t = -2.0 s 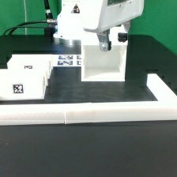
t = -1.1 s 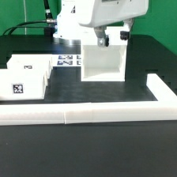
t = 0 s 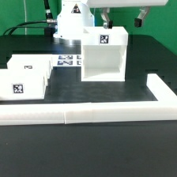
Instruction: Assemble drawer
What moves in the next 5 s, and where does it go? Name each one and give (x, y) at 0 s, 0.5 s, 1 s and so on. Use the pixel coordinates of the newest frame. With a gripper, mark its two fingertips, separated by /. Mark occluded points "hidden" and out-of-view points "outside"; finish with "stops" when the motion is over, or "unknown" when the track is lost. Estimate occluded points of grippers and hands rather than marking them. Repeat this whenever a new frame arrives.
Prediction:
white drawer housing: (105, 54) (105, 54) (105, 54) (105, 54) (105, 54) (105, 54) (106, 54) (110, 66) (114, 72) (113, 72) (110, 70)
gripper: (111, 28)/(136, 27) (112, 28)/(137, 26) (107, 23)/(134, 22) (112, 32)/(137, 31) (117, 32)/(132, 31) (124, 32)/(125, 32) (124, 32)/(125, 32) (130, 40)/(132, 40) (139, 47)/(141, 47) (140, 47)/(142, 47) (138, 48)/(140, 48)

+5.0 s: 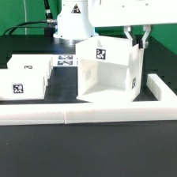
white drawer housing: (110, 70) (115, 69) (123, 68) (128, 67) (139, 72) (143, 74) stops
gripper: (138, 48)/(140, 48) (141, 48)/(143, 48) (139, 48)/(140, 48) (142, 48)/(142, 49) (154, 55)/(155, 55) (160, 59)/(160, 59) (156, 57)/(165, 61) (154, 56)/(169, 62) (146, 34)/(167, 36) (135, 37)/(164, 39) (123, 36)/(158, 34)

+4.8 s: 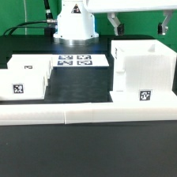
white drawer tray with knob: (22, 84) (22, 84) (22, 84) (22, 84) (22, 84) (22, 84) (22, 84) (22, 84) (22, 84) (22, 84) (26, 84)
gripper: (124, 34)/(158, 34) (112, 37)/(147, 33) (66, 44)/(98, 40) (61, 45)/(93, 41) (34, 60)/(64, 58) (32, 67)/(62, 65) (25, 74)/(54, 71) (26, 84)/(54, 81) (31, 86)/(53, 84) (42, 85)/(45, 85) (44, 85)/(45, 85)

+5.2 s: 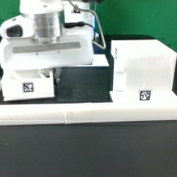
white drawer tray with knob: (28, 84) (35, 84) (43, 85) (54, 87) (65, 88) (73, 89) (78, 89) (91, 92) (97, 93) (100, 94) (101, 94)
gripper: (52, 84)/(53, 83) (56, 81)/(58, 81) (59, 83)/(61, 82) (61, 83)/(62, 82) (66, 84)/(66, 83) (66, 85)/(66, 84) (70, 86)/(70, 85) (77, 89)/(77, 88) (83, 89)/(83, 88) (85, 90)/(85, 89) (87, 90)/(87, 89)

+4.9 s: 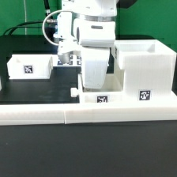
white drawer tray with knob: (101, 94) (101, 94) (102, 94) (102, 94) (103, 93) (104, 93) (105, 95) stops
gripper: (87, 90)/(87, 89) (87, 90)/(87, 90) (90, 91)/(90, 90) (90, 91)/(89, 90) (91, 91)/(91, 90) (92, 91)/(92, 90) (89, 91)/(88, 87) (91, 82)/(89, 71) (71, 70)/(69, 61) (60, 76)/(57, 66) (56, 85)/(54, 73)

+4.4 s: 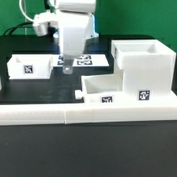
white drawer tray with knob: (105, 95) (106, 95) (107, 95) (109, 94) (113, 93) (118, 93) (118, 93) (132, 93) (135, 93) stops
gripper: (64, 72)/(61, 62) (54, 84)/(52, 71) (69, 89)/(66, 76) (77, 90)/(77, 77) (78, 91)/(78, 77) (84, 91)/(84, 76) (84, 91)/(84, 76) (96, 92)/(91, 78) (98, 91)/(97, 77) (78, 76)/(81, 66) (76, 69)/(80, 61)

